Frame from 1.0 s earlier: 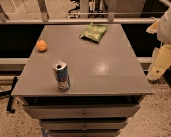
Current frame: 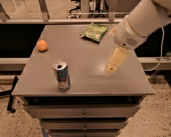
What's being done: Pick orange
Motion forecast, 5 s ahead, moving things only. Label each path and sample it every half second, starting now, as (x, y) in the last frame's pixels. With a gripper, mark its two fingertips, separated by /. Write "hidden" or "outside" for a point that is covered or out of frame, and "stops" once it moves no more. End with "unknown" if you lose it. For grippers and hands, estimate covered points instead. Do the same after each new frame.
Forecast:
orange: (42, 45) (42, 45) (42, 45) (42, 45) (42, 45) (42, 45) (42, 45) (42, 45) (41, 45) (44, 45) (50, 42)
robot gripper: (108, 74)/(109, 34) (78, 67)/(83, 29) (73, 66)/(79, 27) (54, 57)/(60, 21) (36, 52)/(43, 20) (32, 52)/(42, 26) (32, 53)/(43, 32) (35, 54)/(45, 37) (36, 53)/(43, 42) (40, 51)/(45, 42) (47, 48)/(51, 39)

